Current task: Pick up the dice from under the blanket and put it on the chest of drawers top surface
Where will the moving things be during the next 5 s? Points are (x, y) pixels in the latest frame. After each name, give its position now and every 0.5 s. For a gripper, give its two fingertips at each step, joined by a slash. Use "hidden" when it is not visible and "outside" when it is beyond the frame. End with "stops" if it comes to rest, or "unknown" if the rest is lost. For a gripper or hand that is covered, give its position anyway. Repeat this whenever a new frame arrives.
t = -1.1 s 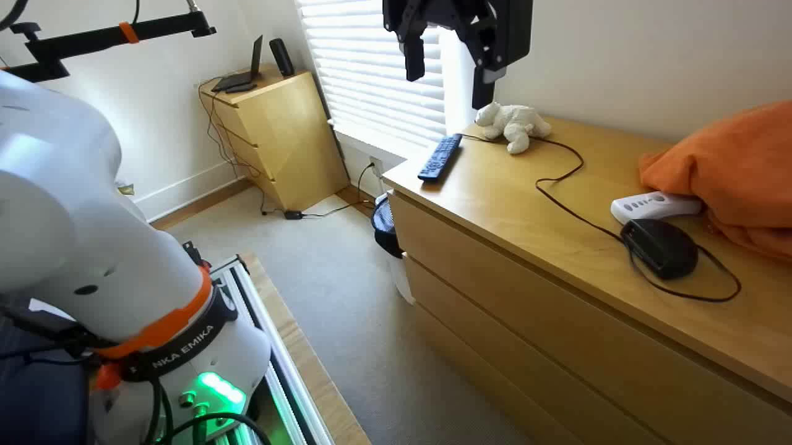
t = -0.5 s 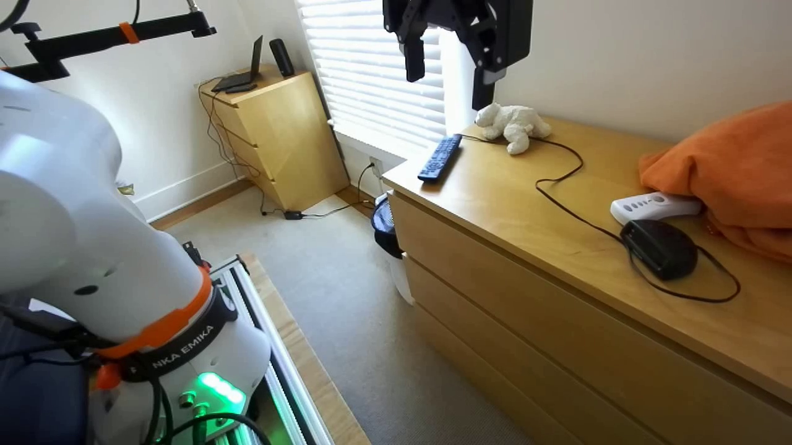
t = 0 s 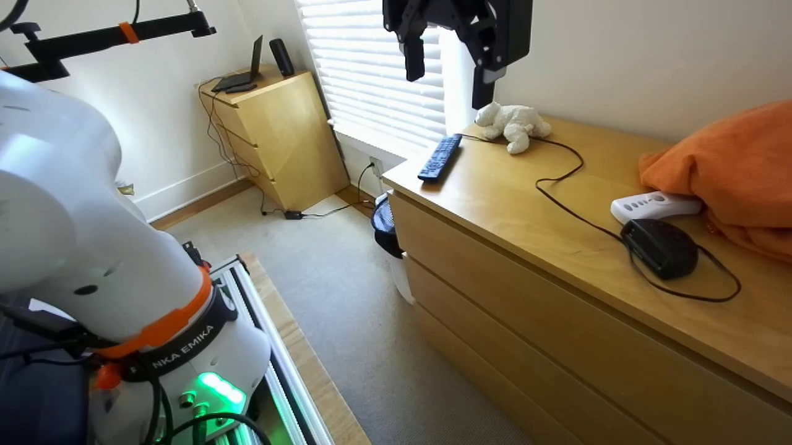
gripper: (482, 107)/(419, 83) (550, 84)/(483, 76) (623, 106)/(556, 95) (676, 141)/(607, 120) (683, 149)/(614, 128) (691, 148)/(620, 128) (709, 193)/(639, 171) (737, 227)/(667, 201) (732, 245)/(688, 222) (712, 239)/(689, 226) (714, 240)/(698, 230)

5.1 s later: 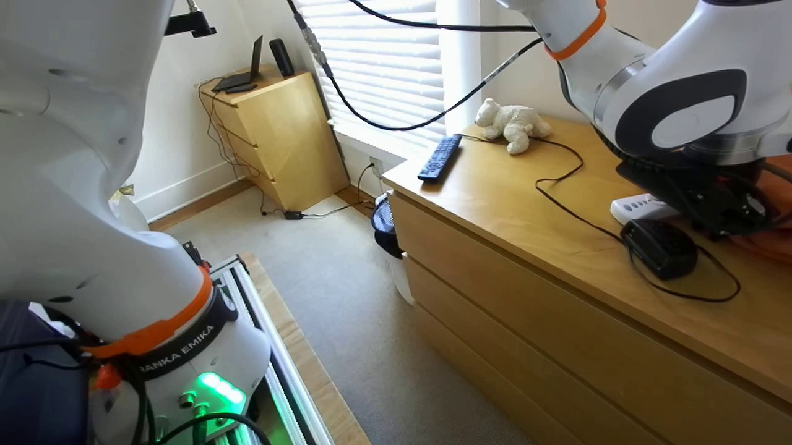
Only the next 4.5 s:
small red dice: hidden hidden hidden (685, 206) (578, 152) (520, 121) (508, 146) (513, 172) (526, 185) (539, 198)
gripper: (718, 239)/(700, 228) (719, 233)/(703, 223) (727, 232)/(716, 226) (693, 215)/(681, 209) (570, 151)/(562, 145) (521, 126)/(515, 120) (516, 114)/(506, 104) (543, 125)/(513, 100) (566, 157)/(526, 134) (578, 139)/(531, 122)

